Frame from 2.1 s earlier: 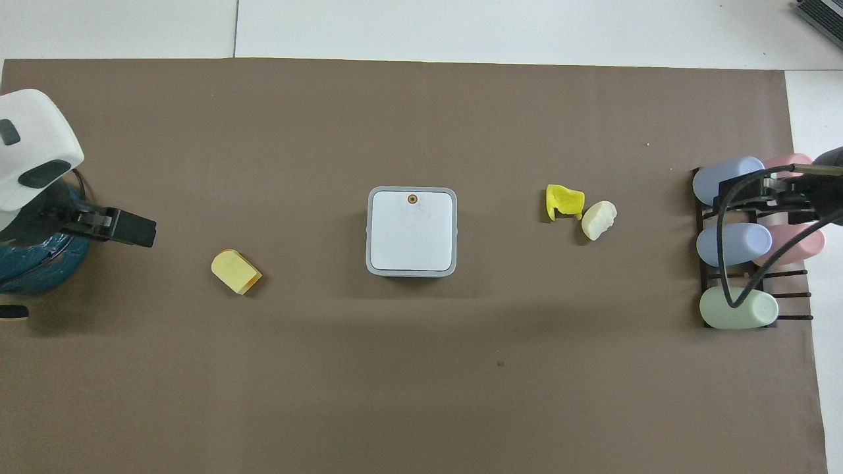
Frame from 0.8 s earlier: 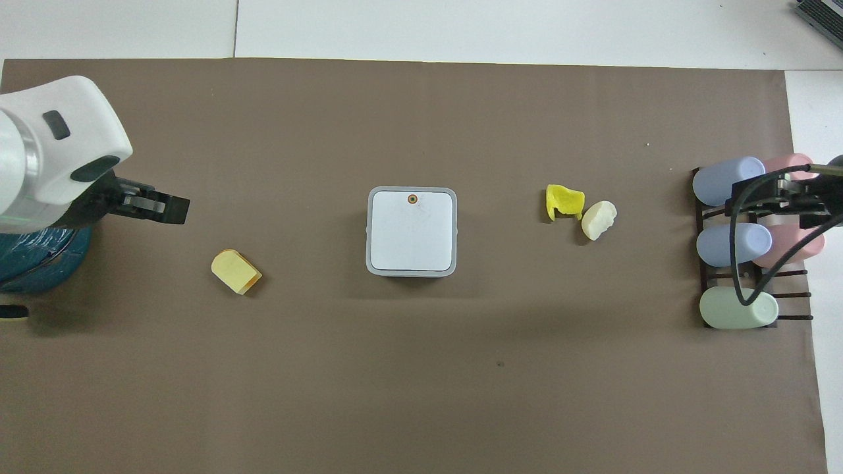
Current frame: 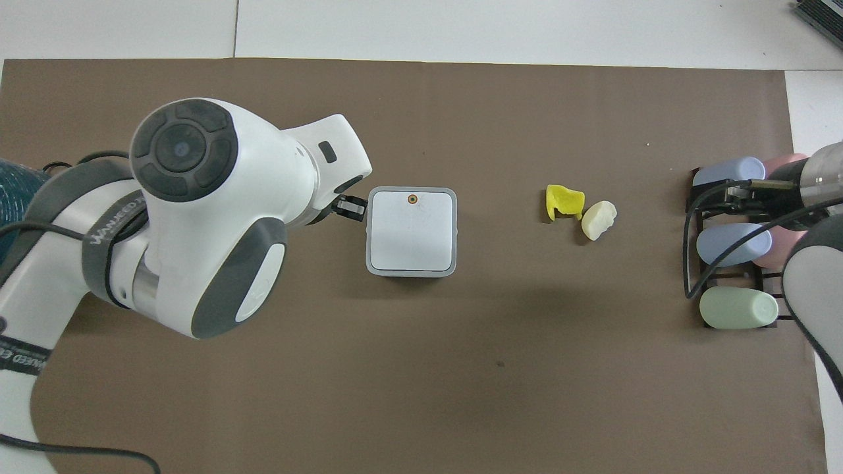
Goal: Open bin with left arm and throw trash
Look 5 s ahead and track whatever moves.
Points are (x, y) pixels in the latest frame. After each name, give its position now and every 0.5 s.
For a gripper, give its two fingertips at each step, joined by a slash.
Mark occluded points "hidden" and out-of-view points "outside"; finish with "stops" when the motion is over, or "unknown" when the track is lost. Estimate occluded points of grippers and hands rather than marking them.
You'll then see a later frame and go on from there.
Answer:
pale yellow food wedge: hidden hidden hidden (236, 271) (236, 271) (236, 271) (236, 271) (236, 271) (236, 271) (238, 270) (242, 252)
off-white food scrap: (598, 220) (598, 220) (598, 220) (598, 220) (598, 220) (610, 200) (528, 178) (453, 188) (416, 208) (394, 235) (393, 231)
robot's left gripper: (333, 201)/(332, 201) (357, 192)/(357, 192) (393, 193)/(392, 192) (416, 199)/(415, 199) (385, 222)/(385, 222) (310, 245)/(295, 242) (258, 227)/(206, 217) (242, 251)/(195, 246) (247, 262)/(204, 257) (238, 258)/(231, 257) (255, 211)/(250, 209)
robot's right gripper: (752, 214)/(689, 206) (644, 196)/(594, 195) (624, 212)/(579, 215) (619, 218)/(576, 224) (605, 220)/(586, 222) (608, 202)/(602, 201) (518, 179)/(514, 175) (428, 196)/(424, 192) (417, 210)/(409, 202) (432, 217)/(397, 185) (546, 161)/(503, 144)

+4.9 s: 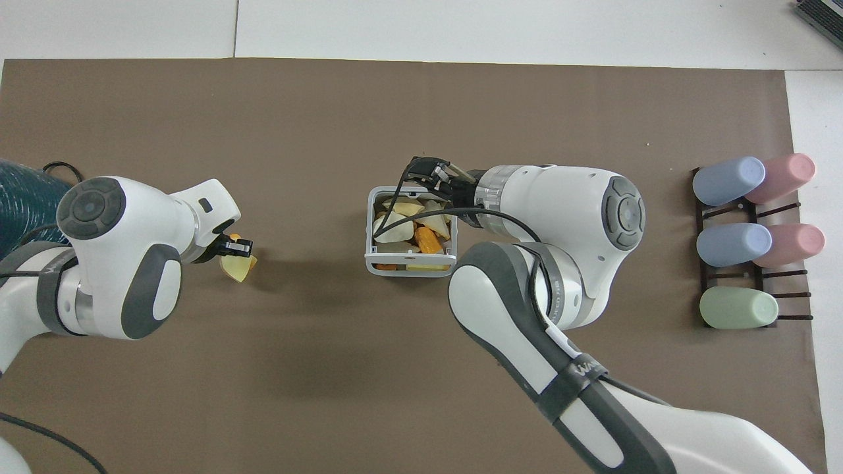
pale yellow food wedge: (236, 259) (272, 218) (350, 185) (426, 232) stops
bright yellow food scrap: hidden (565, 201) (565, 201) (569, 201) (572, 193) (525, 192) (435, 203) (422, 213) (429, 213) (434, 208) (436, 207)
robot's left gripper: (241, 220)/(236, 219) (309, 176)/(304, 176) (395, 183)/(390, 182) (419, 194)/(378, 188) (352, 201)/(299, 191) (235, 191)/(174, 189) (133, 204)/(66, 198) (76, 214)/(2, 208) (116, 220)/(41, 206) stops
robot's right gripper: (520, 168)/(478, 147) (603, 160)/(558, 165) (590, 183)/(550, 197) (575, 194)/(552, 202) (564, 189)/(562, 189) (513, 170)/(510, 169) (419, 198)/(416, 197) (433, 214)/(396, 199) (475, 188)/(424, 175) (500, 167)/(448, 159) (552, 138)/(502, 133)

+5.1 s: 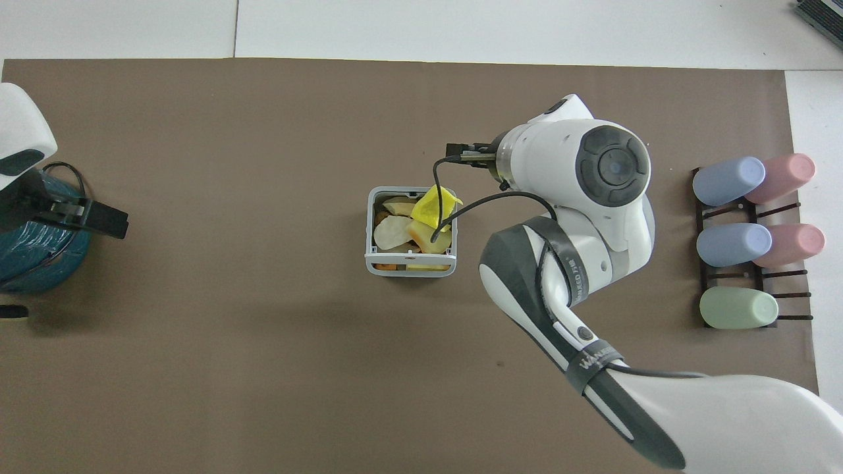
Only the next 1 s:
robot's right gripper: (568, 132)/(517, 126) (684, 128)/(625, 117) (796, 203)/(719, 190)

